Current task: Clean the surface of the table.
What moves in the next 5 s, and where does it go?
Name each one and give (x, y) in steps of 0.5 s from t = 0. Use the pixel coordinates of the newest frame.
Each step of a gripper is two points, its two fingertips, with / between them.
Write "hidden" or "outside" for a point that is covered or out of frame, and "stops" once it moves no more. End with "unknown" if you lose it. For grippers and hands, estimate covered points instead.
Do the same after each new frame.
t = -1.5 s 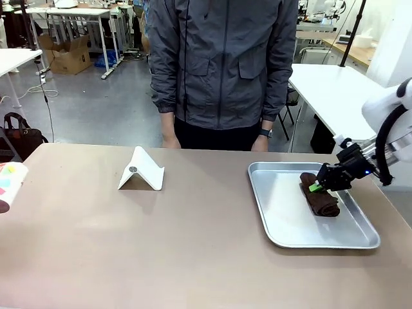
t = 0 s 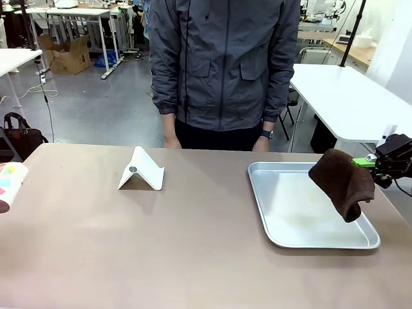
brown towel: (344, 183) (344, 183) (344, 183) (330, 179) (293, 168) (256, 157) (225, 170) (215, 192) (228, 196) stops
pink lint roller with black handle: (5, 186) (5, 186) (5, 186) (16, 180) (42, 166) (69, 151) (109, 150) (145, 157) (157, 160) (158, 160) (145, 157)
robot's left gripper: outside outside outside outside outside (12, 160)/(13, 168) (102, 144)/(99, 150) (140, 154)/(134, 157) (151, 154)/(145, 157) (152, 154)/(146, 157) (136, 152)/(130, 155)
robot's right gripper: (353, 167)/(354, 164) (351, 168)/(353, 164) (351, 168)/(353, 164) (351, 168)/(353, 164) (347, 167)/(348, 164) (277, 139)/(277, 136) (214, 156)/(212, 153) (218, 186)/(215, 184) (237, 187)/(234, 186) (237, 188)/(234, 187) (234, 192)/(232, 191)

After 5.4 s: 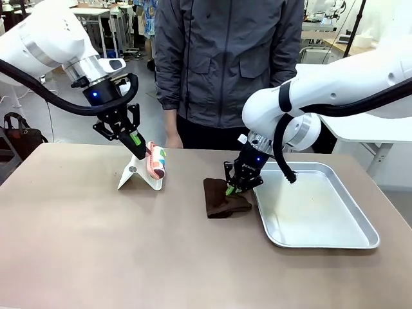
pink lint roller with black handle: (144, 154) (145, 155) (147, 158) (148, 159) (149, 161) (158, 165) (173, 172) (182, 176) stops
robot's left gripper: (139, 146)/(133, 148) (141, 145)/(135, 148) (142, 149)/(136, 151) (144, 151)/(137, 153) (151, 147)/(128, 154) (147, 148)/(127, 154) (145, 138)/(118, 147) (139, 137)/(112, 148) (124, 130)/(101, 146) (42, 121)/(49, 153) (29, 124)/(46, 154)
robot's right gripper: (230, 196)/(228, 195) (230, 196)/(227, 195) (230, 196)/(228, 195) (230, 196)/(228, 195) (238, 198)/(222, 191) (240, 199)/(217, 188) (239, 199)/(215, 188) (239, 198)/(215, 187) (250, 174)/(224, 164) (275, 168)/(257, 144) (322, 181)/(321, 152)

